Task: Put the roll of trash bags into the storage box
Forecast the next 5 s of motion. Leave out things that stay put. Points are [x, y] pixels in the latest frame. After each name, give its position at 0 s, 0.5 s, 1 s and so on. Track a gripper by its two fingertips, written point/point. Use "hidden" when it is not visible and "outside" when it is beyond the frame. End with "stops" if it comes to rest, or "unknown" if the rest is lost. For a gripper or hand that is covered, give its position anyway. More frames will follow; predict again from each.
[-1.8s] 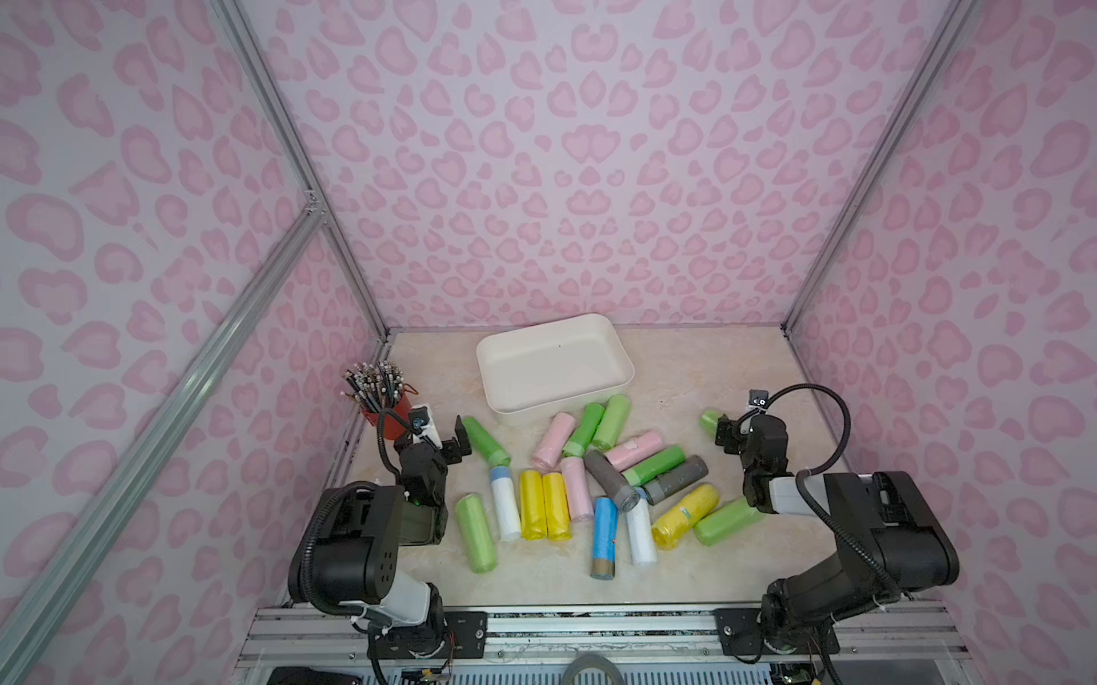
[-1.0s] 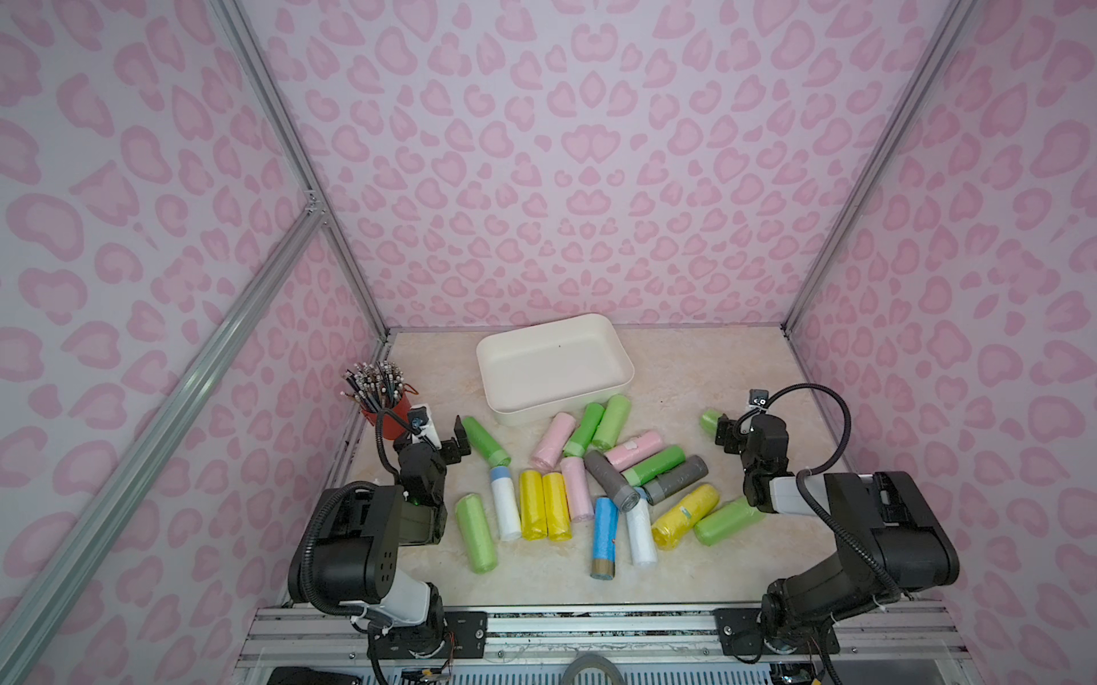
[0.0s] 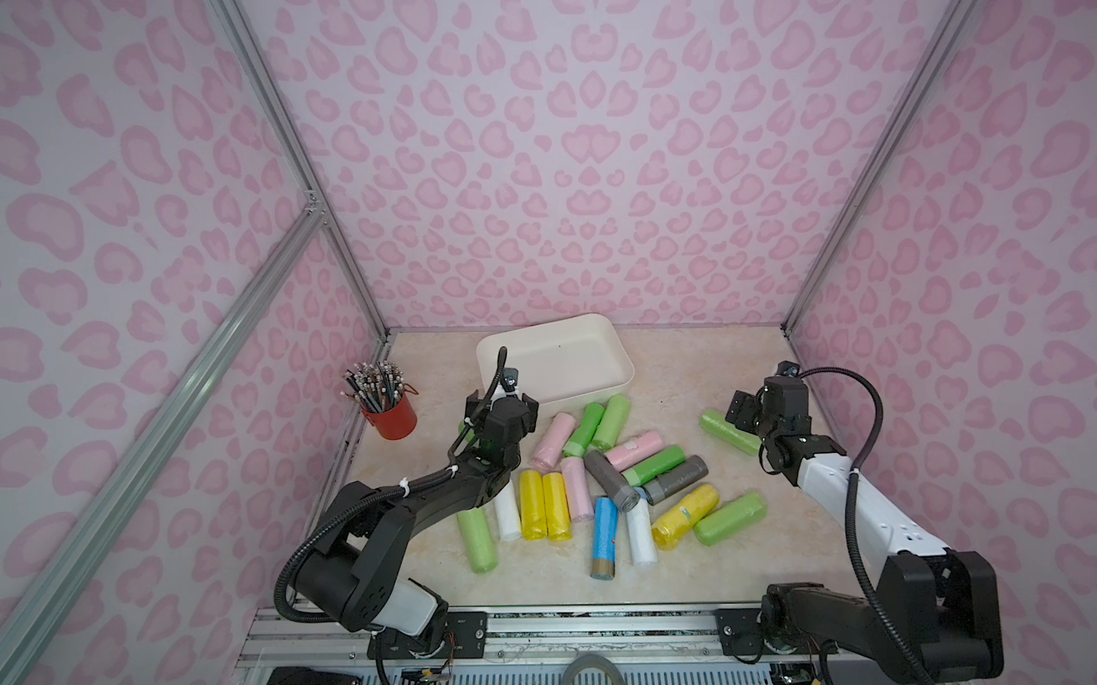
gray trash bag roll: [610, 479] [610, 479] [610, 479] [610, 479] [609, 476] [614, 463] [622, 438] [620, 387] [612, 358] [618, 360] [629, 364]
left gripper: [475, 392]/[526, 396] [488, 408]/[525, 408] [497, 420]/[523, 416] [497, 417]/[521, 413] [501, 416]/[525, 413] [503, 415]/[527, 411] [507, 410]/[531, 406] [523, 399]/[546, 396] stops
right gripper: [732, 397]/[759, 396] [674, 428]/[696, 438] [621, 454]/[639, 475] [600, 468]/[626, 476] [595, 473]/[622, 469] [602, 464]/[626, 456] [612, 442]/[634, 434] [612, 395]/[632, 387] [604, 365]/[625, 360] [609, 365]/[629, 360] [618, 363]/[641, 361]

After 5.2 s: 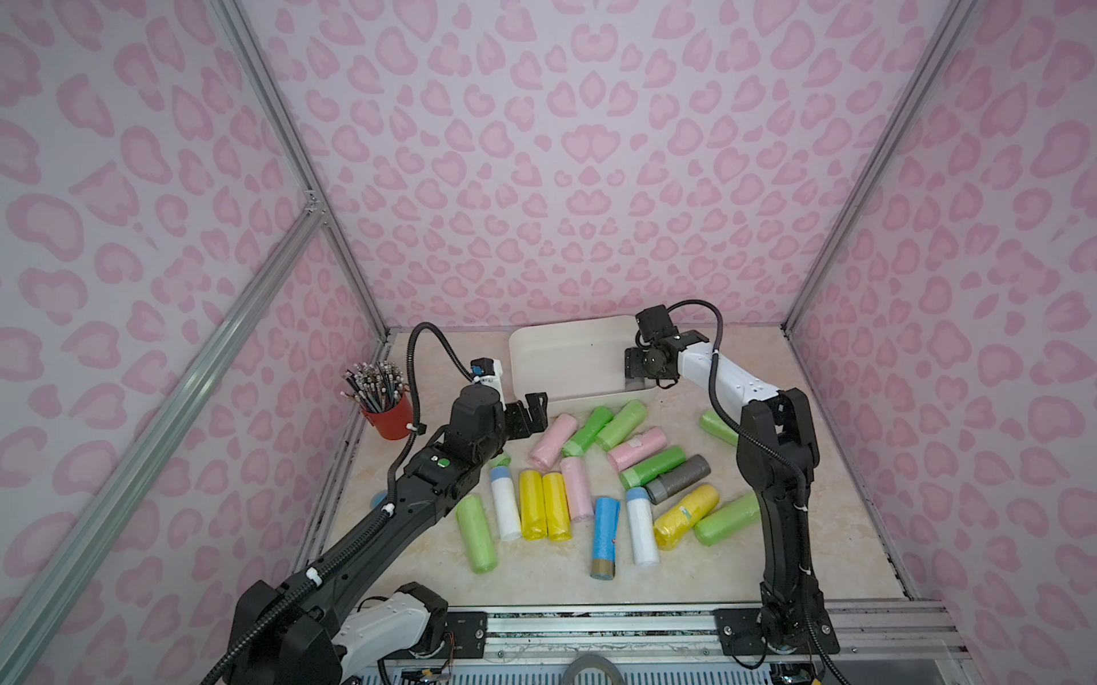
light green trash bag roll: [477, 533] [477, 533] [477, 533] [477, 533] [478, 533] [485, 534] [489, 533] [489, 519] [502, 473] [532, 410] [587, 356]
left gripper: [526, 396]/[547, 394] [506, 397]/[523, 394] [485, 422]/[501, 419] [471, 466]/[493, 475] [470, 496]/[499, 501] [470, 521]/[503, 517] [472, 527]/[505, 522] [473, 514]/[505, 509] [488, 469]/[519, 464] [519, 409]/[549, 404] [573, 354]/[602, 351]
right gripper: [624, 361]/[648, 361] [641, 344]/[644, 366] [658, 382]/[658, 406] [655, 396]/[656, 421] [653, 396]/[655, 421] [652, 396]/[653, 420] [650, 396]/[653, 420] [649, 398]/[652, 421] [644, 401]/[649, 423] [642, 406]/[649, 429] [657, 416]/[663, 440]

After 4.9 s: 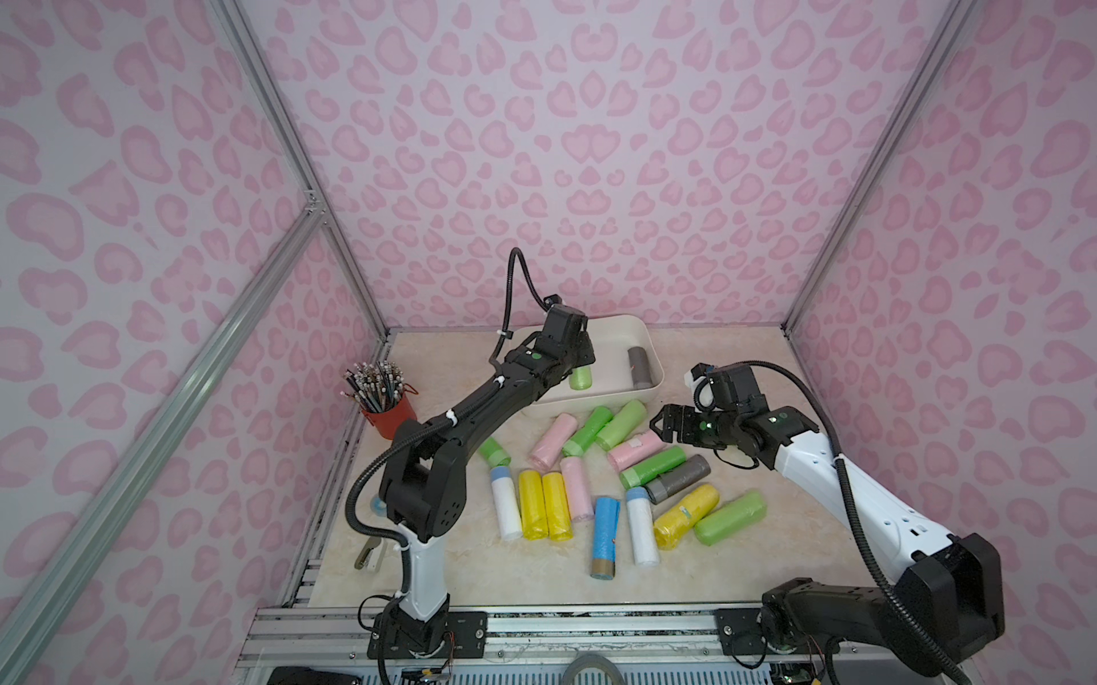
light green trash bag roll: [578, 360] [622, 341] [615, 358] [619, 365] [620, 366] [620, 366] [620, 366] [620, 366] [617, 365] [607, 365] [603, 365]
left gripper: [564, 358]/[593, 354] [610, 341]/[636, 337] [603, 355]/[627, 351] [607, 355]/[633, 352] [611, 350]/[638, 346] [614, 340]/[639, 337] [615, 312]/[639, 308] [598, 322]/[619, 319] [569, 351]/[591, 348] [550, 373]/[573, 368] [559, 389]/[583, 387]
right gripper: [653, 414]/[660, 438] [674, 421]/[674, 447] [681, 429]/[679, 455] [690, 434]/[688, 460] [702, 427]/[700, 454] [705, 423]/[706, 451] [706, 418]/[708, 447] [704, 416]/[708, 444] [710, 418]/[713, 445] [705, 413]/[708, 440] [698, 406]/[705, 433]

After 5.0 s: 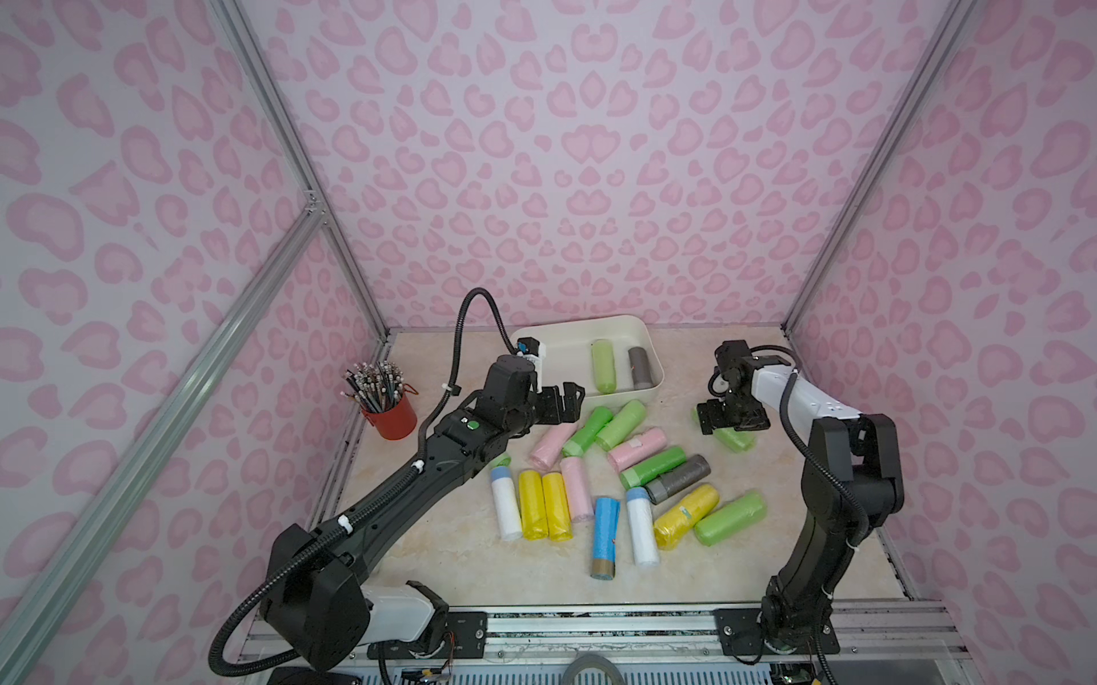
light green trash bag roll: [725, 428] [725, 429] [722, 429] [722, 427] [704, 413] [677, 392] [650, 372] [626, 353] [622, 361] stops
left gripper: [559, 389]/[583, 387] [568, 398]/[592, 397] [572, 405]/[596, 403] [559, 406]/[583, 404] [548, 403]/[575, 401] [540, 397]/[573, 394] [531, 394]/[562, 390] [531, 392]/[564, 387] [531, 390]/[562, 385] [526, 389]/[555, 384] [519, 397]/[545, 391]
right gripper: [698, 406]/[704, 433] [698, 408]/[707, 435] [699, 412]/[714, 436] [702, 417]/[721, 434] [691, 411]/[708, 423] [669, 396]/[686, 402] [641, 373]/[658, 378] [615, 356]/[634, 360] [612, 363]/[633, 366] stops

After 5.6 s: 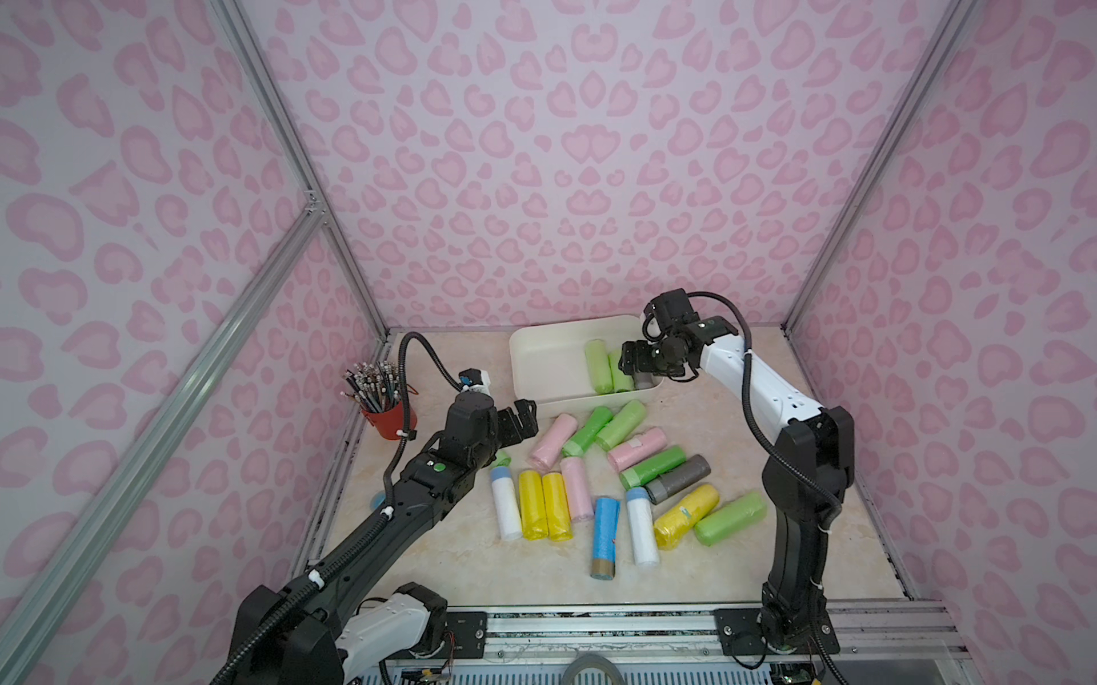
white roll with blue end: [506, 503] [506, 503] [506, 503] [506, 503] [506, 503] [506, 505] [512, 490] [524, 456] [548, 387] [573, 360] [576, 366]
left gripper: [511, 406]/[533, 401] [503, 420]/[525, 416] [495, 434]/[517, 431] [490, 458]/[515, 454] [488, 487]/[517, 483] [489, 500]/[519, 497] [496, 487]/[527, 484] [509, 456]/[538, 452] [533, 387]/[560, 382] [559, 361]/[584, 356] [562, 365]/[588, 360]
right gripper: [622, 348]/[622, 370] [631, 375]/[634, 397] [641, 402]/[647, 424] [643, 413]/[650, 435] [640, 413]/[647, 435] [641, 413]/[648, 435] [644, 415]/[651, 437] [643, 416]/[651, 438] [644, 414]/[653, 437] [653, 414]/[662, 437] [660, 414]/[669, 437]

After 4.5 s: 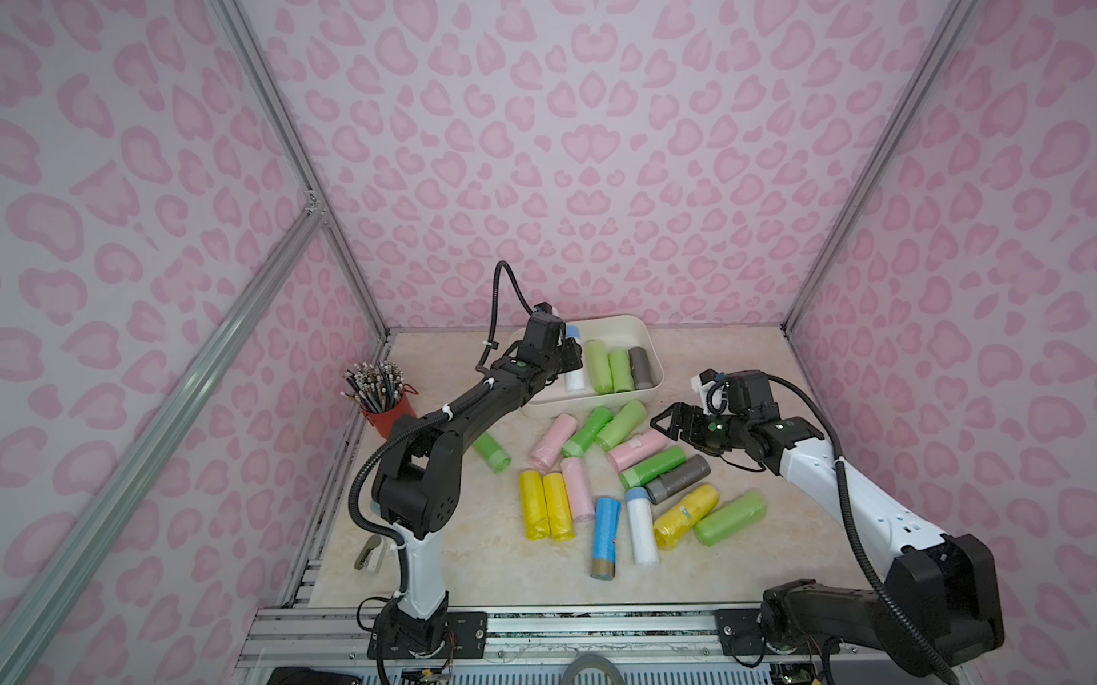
left gripper: [559, 361]/[584, 356] [562, 365]/[588, 360] [564, 366]/[590, 361] [568, 365]/[595, 360] [570, 357]/[603, 351] [573, 346]/[600, 341] [552, 348]/[574, 344] [524, 389]/[547, 385] [524, 420]/[545, 417] [530, 442]/[552, 438] [557, 456]/[588, 450]
right gripper: [653, 414]/[662, 437] [660, 414]/[669, 437] [662, 416]/[669, 438] [662, 418]/[669, 440] [662, 418]/[669, 440] [662, 418]/[669, 440] [663, 418]/[670, 440] [675, 423]/[677, 447] [691, 439]/[688, 464] [706, 456]/[701, 483] [730, 461]/[718, 490]

